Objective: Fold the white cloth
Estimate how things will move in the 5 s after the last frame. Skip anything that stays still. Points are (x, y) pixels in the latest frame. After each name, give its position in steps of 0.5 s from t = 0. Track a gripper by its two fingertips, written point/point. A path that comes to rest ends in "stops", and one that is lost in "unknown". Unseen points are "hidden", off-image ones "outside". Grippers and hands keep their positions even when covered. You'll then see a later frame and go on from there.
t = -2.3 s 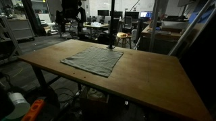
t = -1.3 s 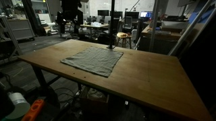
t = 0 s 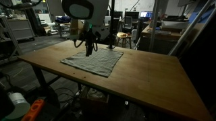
white cloth: (94, 61) (94, 61) (94, 61) (94, 60) (93, 59) (93, 58) (92, 57) (90, 55) (90, 53) (89, 52) (89, 51)
gripper: (87, 56)/(86, 47) (99, 64)/(98, 54) (106, 71)/(104, 61) (111, 80)/(110, 71) (95, 69)/(96, 66) (92, 66)/(92, 65) (95, 59)/(95, 58) (86, 47)/(86, 46) (81, 41)/(81, 41) (85, 38)/(85, 38) (86, 39)/(87, 37)

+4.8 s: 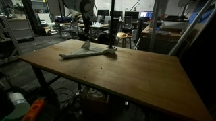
gripper: (87, 37)/(87, 36) (81, 42)/(82, 39) (68, 39)/(67, 38) (68, 46)/(65, 44) (67, 54)/(65, 51) (60, 55)/(59, 51) (64, 58)/(62, 53) (64, 59)/(64, 56) (64, 56)/(64, 55) (64, 45)/(64, 44) (80, 39)/(80, 39)

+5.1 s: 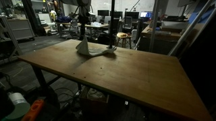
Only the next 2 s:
white cloth: (92, 49) (95, 50) (98, 50) stops
gripper: (82, 39)/(82, 39) (95, 37)/(95, 37) (100, 34)/(100, 31) (88, 27)/(88, 24) (69, 24)/(69, 22)

